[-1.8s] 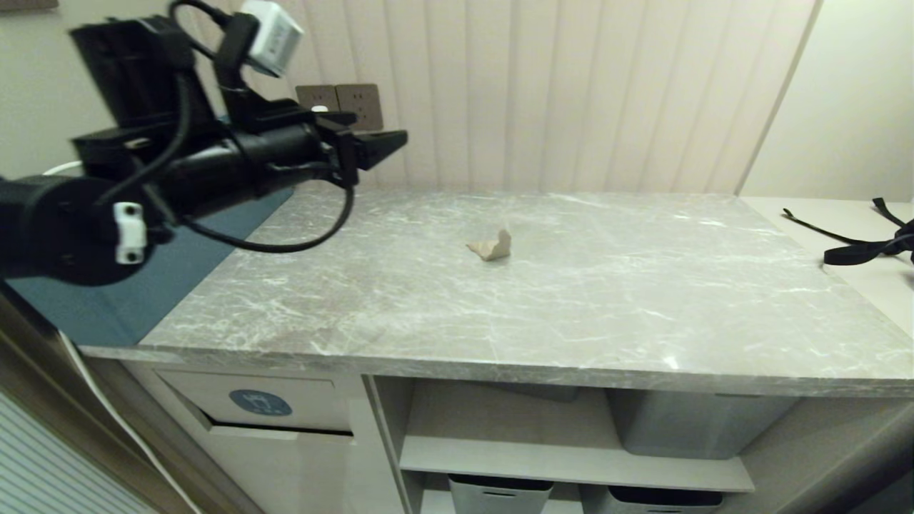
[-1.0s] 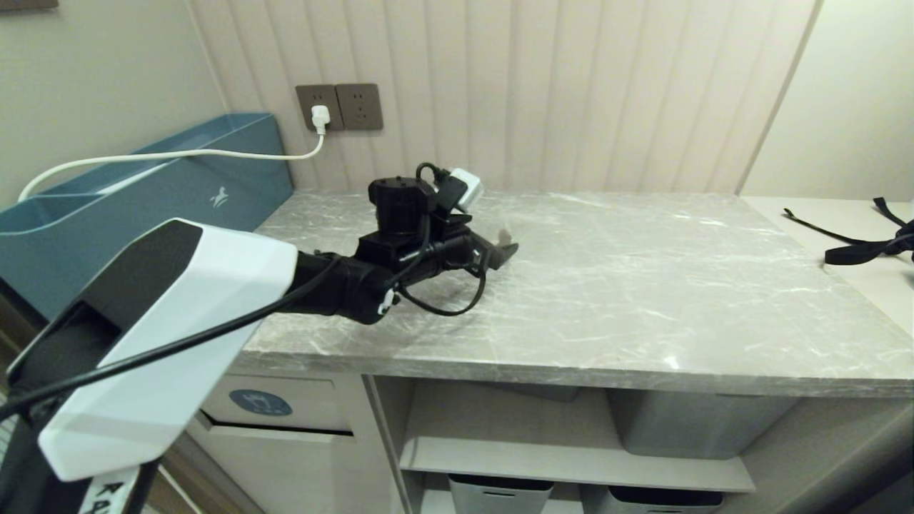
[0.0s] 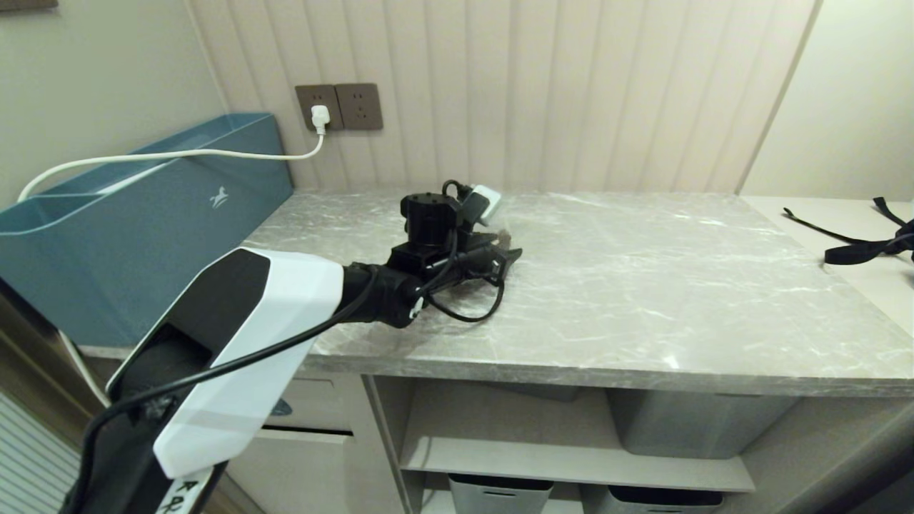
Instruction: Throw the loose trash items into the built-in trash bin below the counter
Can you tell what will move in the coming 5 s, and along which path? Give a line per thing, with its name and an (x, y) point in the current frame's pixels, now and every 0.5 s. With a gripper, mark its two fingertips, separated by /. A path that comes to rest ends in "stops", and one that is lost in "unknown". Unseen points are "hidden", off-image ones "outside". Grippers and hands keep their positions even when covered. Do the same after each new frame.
crumpled brown paper: (493, 247) (498, 242) (435, 252) (285, 308) (135, 363) (51, 433) (49, 475) (52, 503) (64, 483) (86, 441) (110, 425)
trash bin flap with blue sticker: (261, 401) (261, 401) (261, 401) (261, 401) (261, 401) (261, 401) (261, 401) (254, 390) (238, 365) (216, 333) (197, 304)
robot's left gripper: (497, 232)/(520, 247) (520, 236)/(521, 237) (496, 187)/(497, 188) (297, 111)/(299, 110) (48, 285)/(50, 284) (73, 418)/(76, 418) (69, 447)/(71, 447) (77, 477)/(80, 477) (100, 484)/(103, 484) (109, 402)/(111, 403) (133, 412)/(135, 412)

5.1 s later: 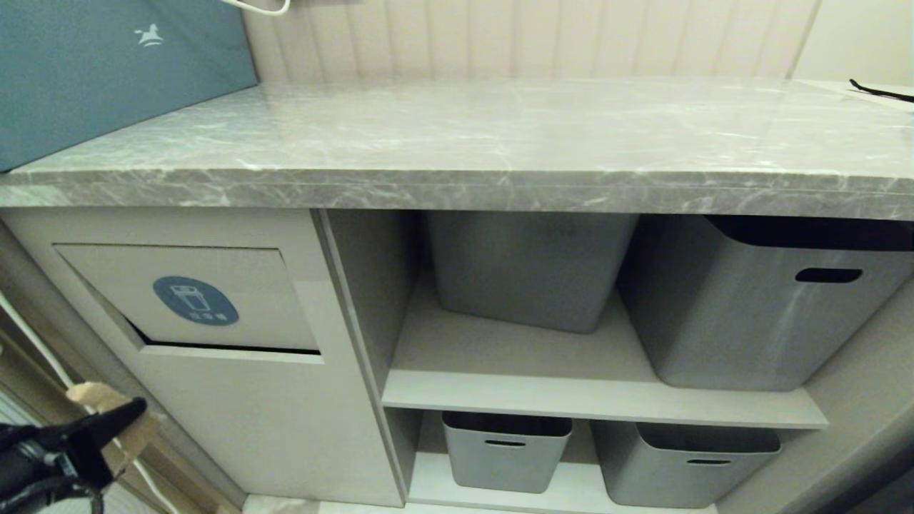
crumpled brown paper: (116, 423) (137, 357) (134, 336) (158, 325) (202, 319) (246, 313) (246, 317) hidden hidden hidden hidden
trash bin flap with blue sticker: (193, 297) (193, 297) (193, 297) (193, 290) (195, 277) (196, 265) (195, 260) (199, 282) (188, 300) stops
robot's left gripper: (136, 395)/(138, 395) (153, 336)/(155, 335) (143, 321)/(145, 321) (153, 301)/(155, 300) (178, 290)/(179, 290) (182, 283)/(211, 273) (185, 282)/(228, 266) (174, 317)/(226, 297) (146, 350)/(207, 325) (100, 360)/(159, 338) (100, 379)/(103, 379)

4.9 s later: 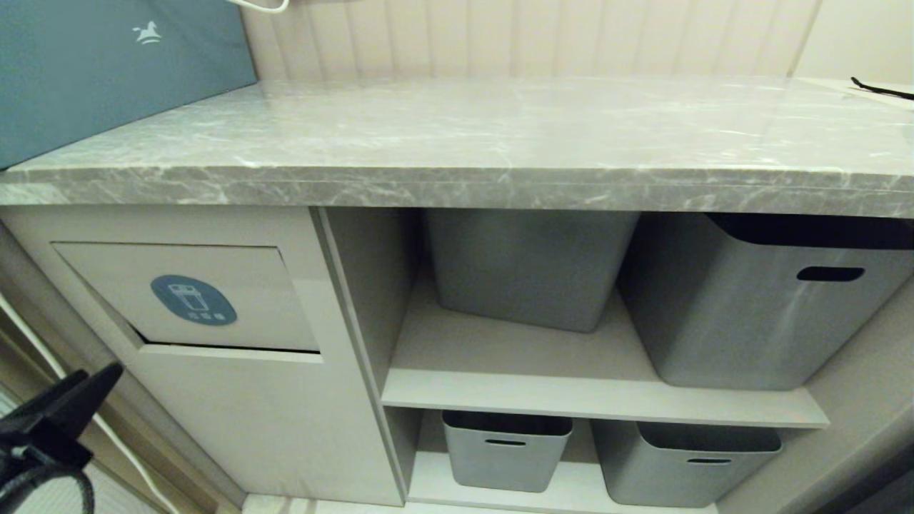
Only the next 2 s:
robot's left gripper: (83, 370)/(115, 363) (86, 468)/(89, 469) outside outside outside

